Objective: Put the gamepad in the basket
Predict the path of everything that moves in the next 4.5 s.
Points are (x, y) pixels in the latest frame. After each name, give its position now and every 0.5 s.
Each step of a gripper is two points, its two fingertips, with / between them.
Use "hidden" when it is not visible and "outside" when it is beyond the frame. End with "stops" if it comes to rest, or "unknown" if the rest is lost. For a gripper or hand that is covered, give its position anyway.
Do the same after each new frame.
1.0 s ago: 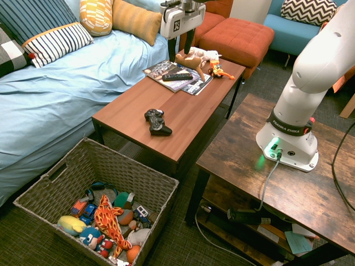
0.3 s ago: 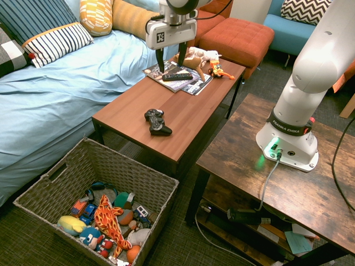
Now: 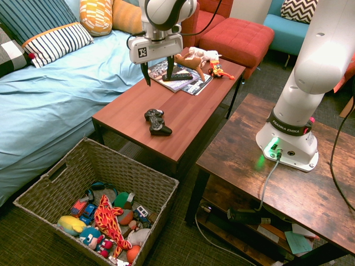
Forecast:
black gamepad: (158, 122) (158, 122) (158, 122) (158, 122) (157, 122) (153, 121) (142, 114) (123, 127) (110, 159) (109, 188)
robot gripper: (150, 86)/(168, 79) (146, 105)/(165, 99) (146, 119)/(164, 112) (148, 125)/(165, 118) (148, 127)/(164, 121) (146, 126)/(158, 120) (134, 119)/(147, 113) (114, 134)/(126, 126) (100, 166)/(112, 157) (98, 194)/(110, 185)

